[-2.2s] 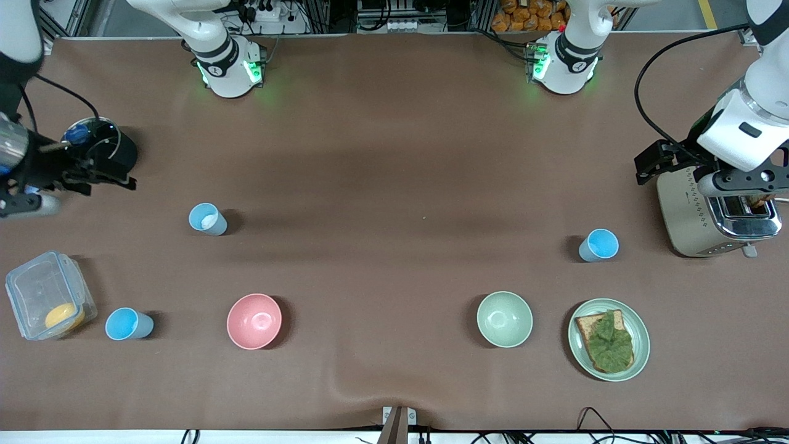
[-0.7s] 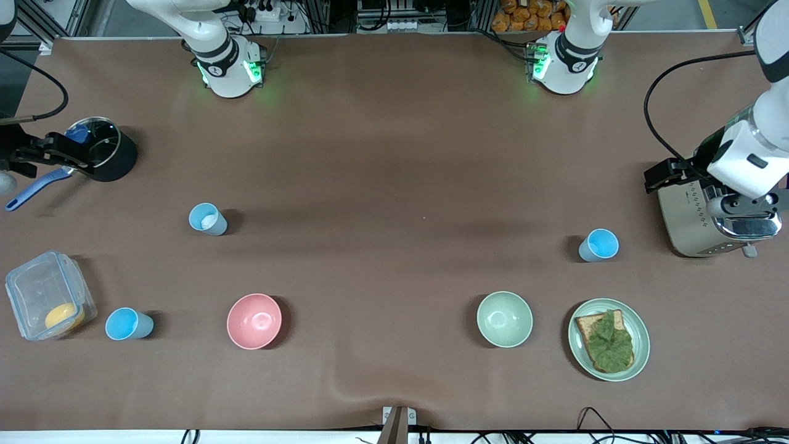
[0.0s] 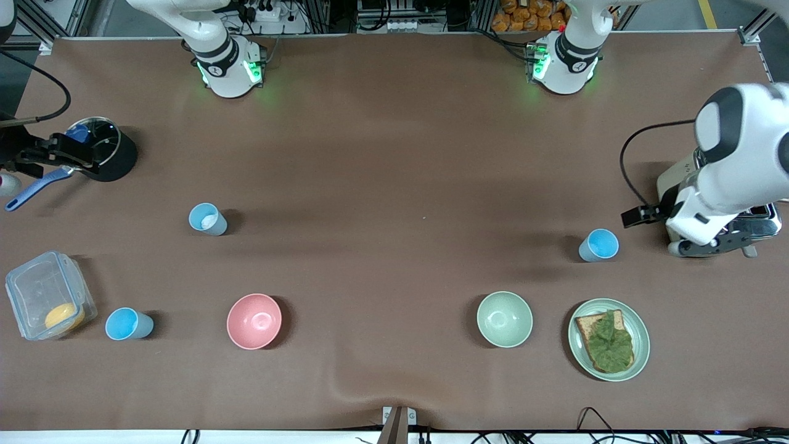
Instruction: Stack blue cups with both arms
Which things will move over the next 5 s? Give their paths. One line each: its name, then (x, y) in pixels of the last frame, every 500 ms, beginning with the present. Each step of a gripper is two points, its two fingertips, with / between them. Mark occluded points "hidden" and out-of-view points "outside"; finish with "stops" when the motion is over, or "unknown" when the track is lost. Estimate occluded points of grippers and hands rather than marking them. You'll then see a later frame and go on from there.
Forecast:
pale blue cup: (207, 220) (207, 220) (207, 220) (207, 220) (207, 220) (208, 220) (208, 220) (218, 221) (232, 223) (308, 210) (373, 200)
bright blue cup: (599, 245) (599, 245) (599, 245) (599, 245) (599, 248) (611, 235) (637, 203) (642, 192) (635, 191) stops
robot's left gripper: (626, 224)/(666, 217) (612, 241)/(646, 234) (605, 245)/(638, 238) (602, 244)/(622, 238) (608, 243)/(610, 243) (618, 241)/(619, 240) (664, 195)/(666, 195) (647, 192)/(649, 191) stops
robot's right gripper: (45, 174)/(96, 170) (63, 177)/(111, 173) (104, 194)/(146, 190) (141, 207)/(177, 204) (162, 221)/(196, 219) (168, 227)/(200, 224) (174, 224)/(201, 221) (205, 223)/(207, 223) (206, 226)/(207, 226) (301, 210)/(302, 210) (371, 198)/(371, 198)

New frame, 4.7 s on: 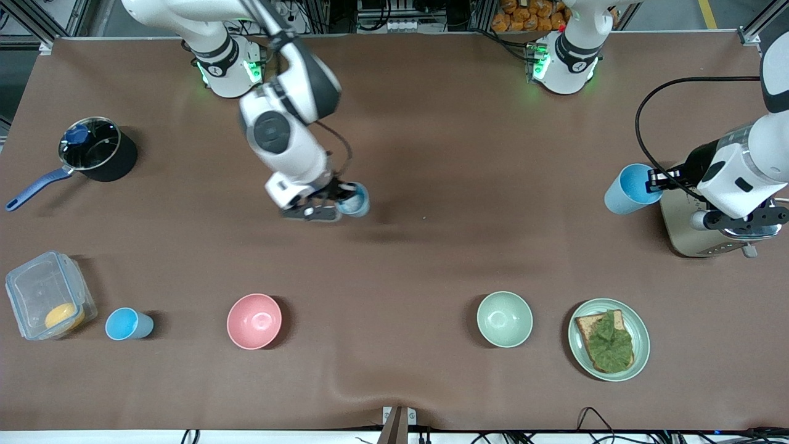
pale blue cup: (353, 200) (390, 200) stops
bright blue cup: (632, 189) (632, 189) (632, 189) (626, 187) (575, 180) (470, 180) (398, 185) (394, 192) stops
robot's left gripper: (649, 188)/(650, 188) (648, 188)/(650, 187) (648, 187)/(650, 187) (648, 187)/(649, 187) (593, 178)/(595, 178) (474, 174)/(476, 174) (412, 182)/(413, 181) stops
robot's right gripper: (338, 201)/(339, 201) (379, 198)/(379, 198) (376, 199)/(387, 201) (358, 198)/(390, 206) (303, 208)/(339, 215) (202, 219)/(238, 229) (127, 205)/(166, 210) (103, 193)/(142, 194) (79, 177)/(122, 178) (73, 180)/(118, 182) (80, 182)/(125, 184)

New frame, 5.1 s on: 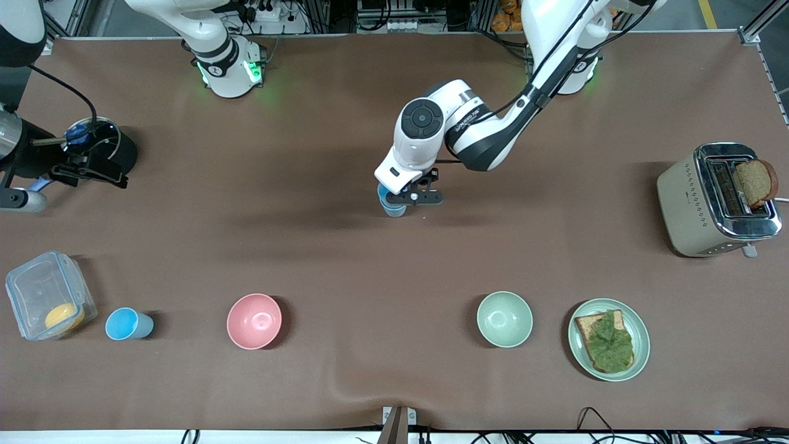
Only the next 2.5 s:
robot's left gripper: (404, 185)/(410, 185) (407, 184)/(441, 181) (503, 197)/(546, 187) (580, 214)/(624, 203) (632, 211)/(679, 202) (669, 192)/(722, 190)

